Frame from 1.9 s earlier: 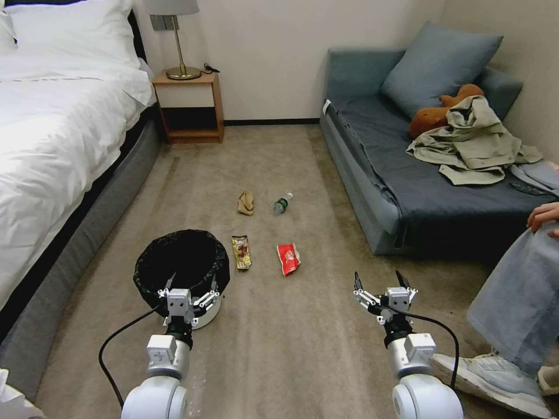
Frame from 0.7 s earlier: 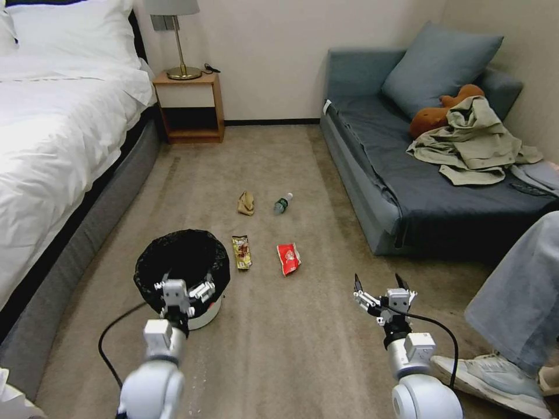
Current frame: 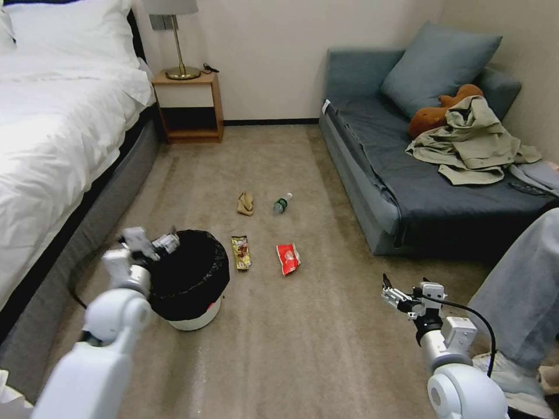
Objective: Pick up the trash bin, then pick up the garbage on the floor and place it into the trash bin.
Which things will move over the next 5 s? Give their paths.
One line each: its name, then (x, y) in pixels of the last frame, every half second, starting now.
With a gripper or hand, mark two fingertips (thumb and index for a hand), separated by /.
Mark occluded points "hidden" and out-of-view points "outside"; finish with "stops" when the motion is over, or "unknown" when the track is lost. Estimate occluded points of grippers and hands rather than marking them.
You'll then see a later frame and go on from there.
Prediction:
white trash bin with black liner: (182, 278) (182, 278) (182, 278) (182, 278) (182, 278) (184, 278) (184, 277) (176, 273) (152, 275) (148, 266) (150, 267)
human hand: outside outside outside outside (523, 172)/(513, 170) (494, 167)/(483, 169) (477, 167)/(467, 171) outside outside outside outside
robot's left gripper: (143, 241)/(179, 235) (111, 241)/(149, 235) (113, 255)/(150, 247) (127, 266)/(161, 258) (134, 270)/(166, 262) (142, 272)/(159, 268) (147, 270)/(153, 269) (135, 264)/(137, 264) (112, 255)/(113, 255) (104, 247)/(106, 247) (108, 249)/(110, 249)
robot's right gripper: (426, 281)/(386, 277) (418, 287)/(378, 284) (413, 290)/(375, 287) (414, 292)/(377, 289) (410, 293)/(372, 290) (406, 292)/(369, 290) (405, 294)/(367, 291) (399, 293)/(362, 291) (393, 290)/(357, 289) (383, 288)/(349, 289) (378, 288)/(344, 291)

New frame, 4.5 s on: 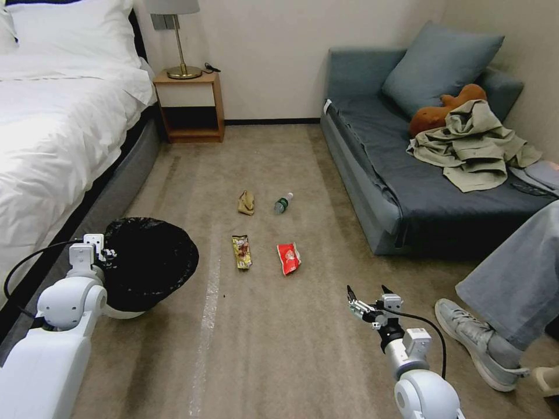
red snack bag: (288, 258) (289, 261) (289, 263) (290, 270) (290, 278) (292, 288) (292, 297) (292, 308) (292, 320) (293, 332) (295, 344)
gold snack wrapper: (241, 252) (241, 255) (241, 257) (241, 263) (240, 271) (240, 279) (239, 289) (237, 299) (235, 310) (234, 321) (233, 333)
khaki jacket: (473, 148) (475, 149) (477, 151) (482, 155) (486, 160) (492, 166) (497, 172) (503, 179) (510, 185) (518, 193) (526, 200)
robot's right gripper: (384, 288)/(349, 289) (378, 288)/(344, 290) (379, 291)/(345, 293) (377, 292)/(343, 295) (376, 293)/(342, 296) (374, 294)/(340, 297) (373, 295)/(339, 298) (373, 298)/(339, 301) (371, 299)/(337, 303) (367, 300)/(333, 304) (362, 302)/(329, 307)

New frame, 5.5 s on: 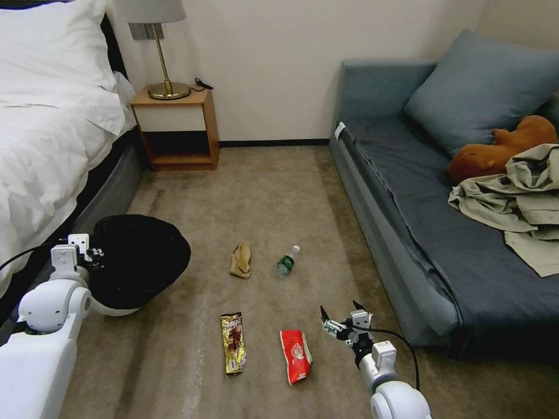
white trash bin with black liner: (139, 264) (141, 265) (143, 270) (148, 274) (153, 277) (155, 279) (158, 279) (159, 279) (160, 279) (164, 279) (166, 279)
red snack bag: (296, 355) (296, 355) (296, 355) (296, 355) (296, 355) (296, 355) (296, 355) (297, 353) (295, 343) (274, 294) (207, 255)
robot's left gripper: (93, 246)/(95, 246) (98, 247)/(100, 247) (98, 254)/(100, 254) (106, 256)/(108, 256) (112, 259)/(114, 259) (113, 260)/(115, 260) (117, 261)/(119, 261) (120, 261)/(122, 261) (120, 263)/(122, 263) (128, 263)/(130, 263) (132, 262)/(134, 262)
robot's right gripper: (355, 304)/(323, 310) (338, 306)/(308, 314) (322, 307)/(295, 318) (332, 321)/(306, 333) (324, 330)/(300, 346) (321, 339)/(298, 356) (317, 344)/(298, 360) (311, 347)/(303, 353) (305, 342)/(305, 342) (294, 289)/(294, 289) (218, 249)/(217, 249)

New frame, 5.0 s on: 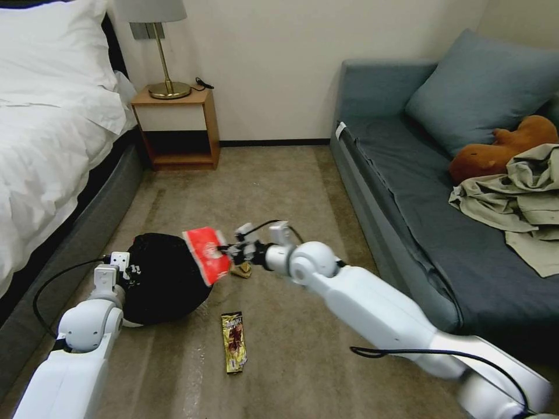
white trash bin with black liner: (166, 279) (160, 277) (168, 276) (165, 275) (163, 274) (162, 273) (169, 270) (175, 267) (179, 267) stops
red snack bag: (207, 255) (183, 265) (172, 256) (169, 268) (166, 279) (165, 289) (171, 288) (178, 287) (182, 287) stops
robot's left gripper: (132, 262)/(134, 262) (121, 257)/(123, 257) (129, 257)/(131, 257) (132, 259)/(134, 259) (120, 255)/(122, 255) (119, 255)/(121, 255) (121, 254)/(123, 254) (130, 250)/(131, 250) (140, 250)/(142, 250) stops
robot's right gripper: (218, 249)/(217, 249) (196, 258)/(196, 258) (185, 249)/(185, 249) (190, 255)/(179, 263) (240, 252)/(218, 267) (262, 288)/(240, 303) (248, 313)/(226, 332) (241, 324)/(218, 344) (242, 334)/(219, 357) (241, 345)/(220, 371) (251, 341)/(232, 367)

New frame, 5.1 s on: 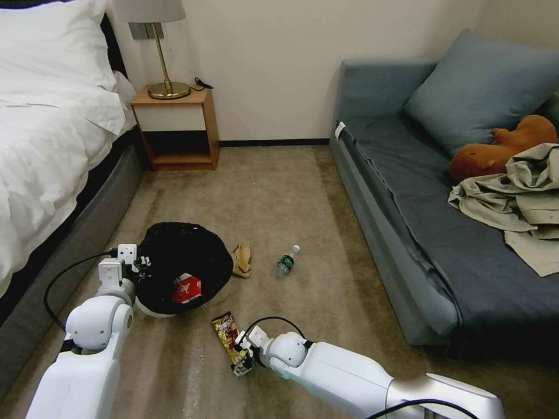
white trash bin with black liner: (183, 269) (185, 270) (185, 270) (182, 271) (189, 271) (195, 271) (199, 270) (200, 270) (191, 267) (175, 263) (162, 261)
red snack bag: (186, 289) (188, 290) (188, 290) (185, 290) (191, 290) (196, 290) (201, 290) (203, 290) (195, 286) (182, 281) (169, 278)
gold snack wrapper: (232, 341) (233, 339) (239, 332) (238, 315) (219, 282) (200, 249) (187, 232) (182, 239) (176, 248) (168, 257) (157, 259)
robot's left gripper: (143, 252)/(145, 252) (144, 253)/(145, 253) (145, 253)/(146, 253) (141, 254)/(143, 254) (146, 256)/(147, 256) (154, 255)/(156, 255) (162, 253)/(163, 253) (164, 253)/(165, 253) (161, 253)/(162, 253) (141, 248)/(143, 248) (121, 245)/(123, 245)
robot's right gripper: (251, 340)/(234, 366) (249, 346)/(241, 359) (247, 347)/(247, 347) (256, 331)/(255, 331) (298, 294)/(298, 294) (250, 251)/(250, 251) (187, 255)/(187, 255) (201, 258)/(197, 262) (210, 250)/(194, 268) (230, 233)/(206, 255) (288, 226)/(261, 235)

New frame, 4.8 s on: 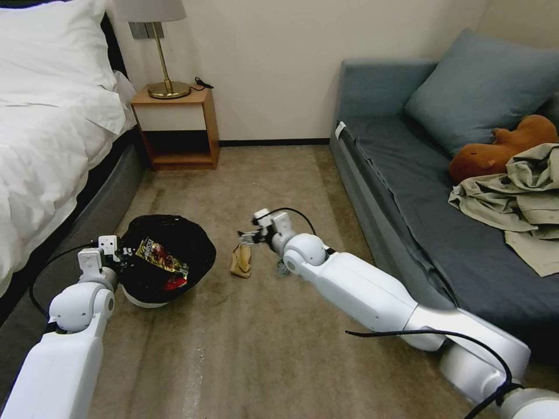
white trash bin with black liner: (167, 260) (155, 262) (157, 264) (157, 262) (157, 260) (159, 258) (162, 258) (164, 257) (168, 256) (173, 259) (179, 262)
red snack bag: (174, 278) (162, 278) (165, 279) (165, 277) (165, 275) (167, 273) (169, 272) (171, 272) (175, 272) (179, 275) (184, 279)
gold snack wrapper: (162, 258) (149, 260) (153, 261) (152, 259) (152, 257) (154, 256) (156, 254) (159, 254) (163, 253) (168, 257) (174, 260)
khaki jacket: (533, 207) (533, 207) (533, 207) (540, 218) (547, 230) (553, 245) (557, 261) (558, 276) (558, 285) stops
robot's left gripper: (126, 244)/(128, 244) (112, 247)/(114, 247) (116, 248)/(118, 248) (116, 245)/(117, 244) (115, 244)/(117, 244) (119, 242)/(120, 242) (122, 241)/(123, 241) (124, 243)/(126, 243) (129, 239)/(131, 239) (136, 242)/(138, 242) (140, 246)/(141, 246)
robot's right gripper: (263, 219)/(237, 233) (303, 234)/(277, 241) (304, 238)/(278, 246) (304, 242)/(279, 250) (303, 244)/(278, 253) (304, 245)/(279, 254) (304, 248)/(280, 257) (304, 250)/(280, 260) (309, 245)/(283, 254) (298, 269)/(268, 274) (312, 314)/(280, 318)

